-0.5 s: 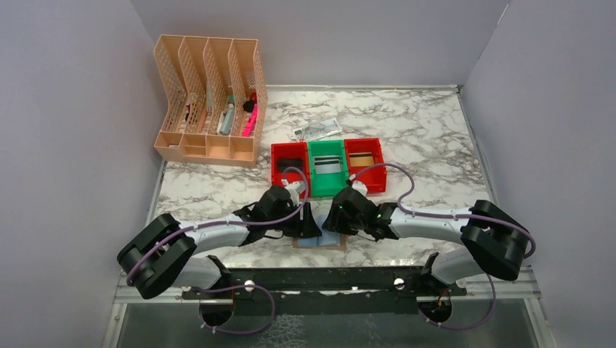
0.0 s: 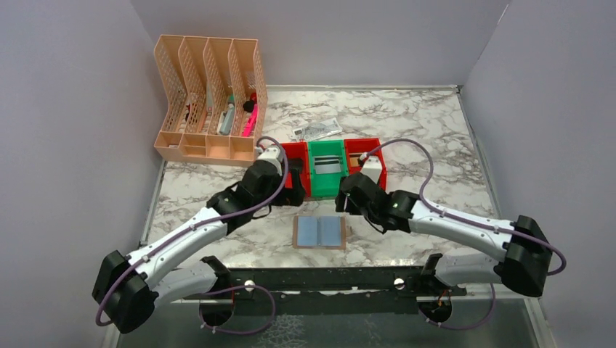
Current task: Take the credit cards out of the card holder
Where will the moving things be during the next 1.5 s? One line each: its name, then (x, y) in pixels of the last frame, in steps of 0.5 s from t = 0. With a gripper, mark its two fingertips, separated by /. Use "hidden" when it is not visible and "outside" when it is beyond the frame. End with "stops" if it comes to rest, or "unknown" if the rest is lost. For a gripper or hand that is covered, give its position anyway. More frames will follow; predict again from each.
robot's left gripper: (278, 189)/(304, 191) (209, 147)/(239, 142) (198, 151)/(230, 144) (192, 146)/(225, 139)
robot's right gripper: (337, 199)/(356, 200) (385, 142)/(407, 145) (404, 117)/(428, 121) (406, 124)/(432, 127)

